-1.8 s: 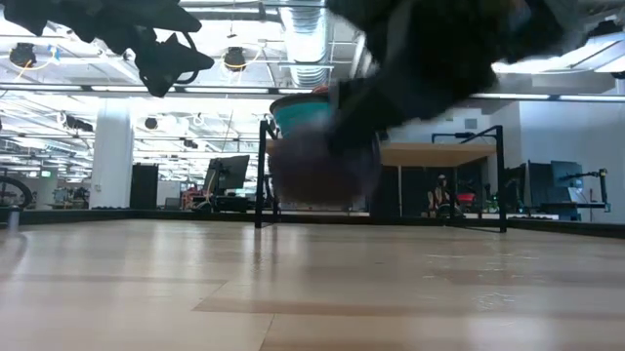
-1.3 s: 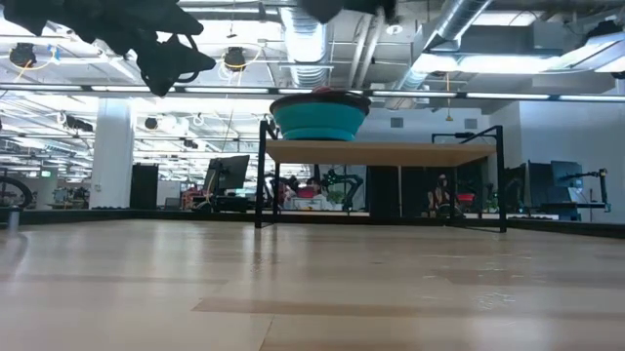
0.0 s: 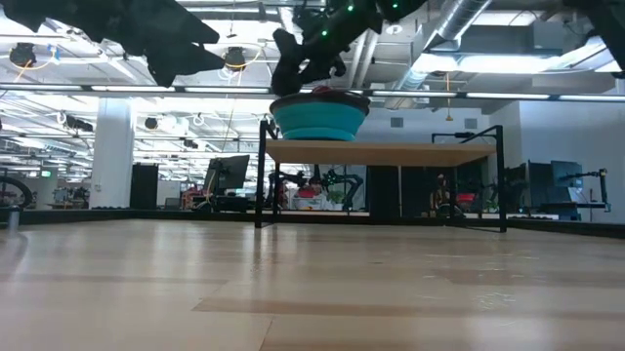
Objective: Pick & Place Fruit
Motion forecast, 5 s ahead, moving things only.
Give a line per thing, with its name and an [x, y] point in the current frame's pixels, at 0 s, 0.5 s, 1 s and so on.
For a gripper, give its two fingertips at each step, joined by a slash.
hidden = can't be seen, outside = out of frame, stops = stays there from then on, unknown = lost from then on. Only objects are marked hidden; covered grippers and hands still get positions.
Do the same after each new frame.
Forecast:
robot's left gripper: [223, 63]/[217, 41] [223, 62]/[217, 40] [223, 62]/[217, 39] [223, 62]/[217, 39] [224, 59]/[219, 36] [231, 23]/outside [236, 68]/[245, 59] [243, 78]/[254, 70] [243, 78]/[254, 71] [246, 77]/[255, 69] [243, 88]/[252, 80]
robot's right gripper: [273, 77]/[291, 82] [277, 86]/[296, 90] [275, 86]/[297, 92] [277, 87]/[298, 92] [277, 87]/[298, 92] [276, 87]/[297, 92] [275, 87]/[295, 92] [272, 86]/[293, 92] [273, 82]/[296, 89] [295, 73]/[317, 76] [375, 54]/[381, 46]

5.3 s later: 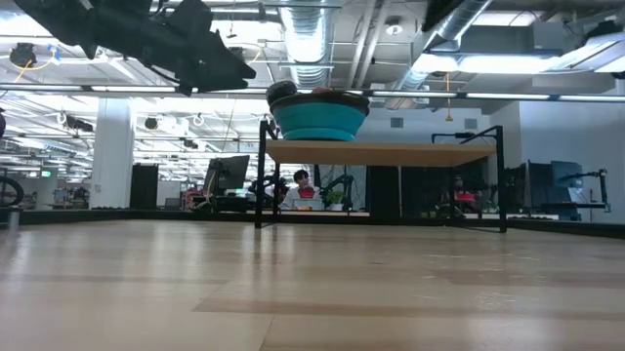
robot's left gripper: [247, 85]/[254, 76] [248, 82]/[255, 73] [249, 78]/[256, 68] [249, 78]/[256, 68] [249, 78]/[256, 68] [249, 78]/[256, 68] [248, 66]/[252, 56] [185, 19]/[185, 19] [160, 44]/[160, 44] [169, 90]/[169, 90] [155, 68]/[154, 68]
robot's right gripper: [424, 23]/[421, 32] [486, 9]/[475, 28] [509, 27]/[503, 34] [501, 58]/[501, 59] [527, 59]/[527, 59] [506, 74]/[505, 74] stops

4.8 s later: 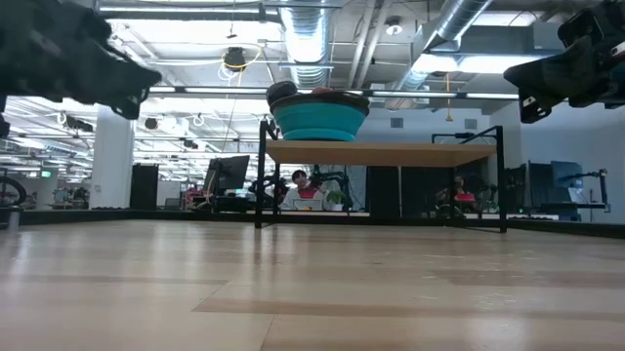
robot's left gripper: [161, 81]/[161, 81] [165, 83]/[165, 83] [164, 86]/[163, 86] [165, 82]/[165, 82] [168, 94]/[168, 94] [169, 102]/[169, 102] [169, 102]/[169, 102] [169, 101]/[169, 101] [170, 99]/[170, 99] [170, 97]/[170, 97] [168, 79]/[168, 79]

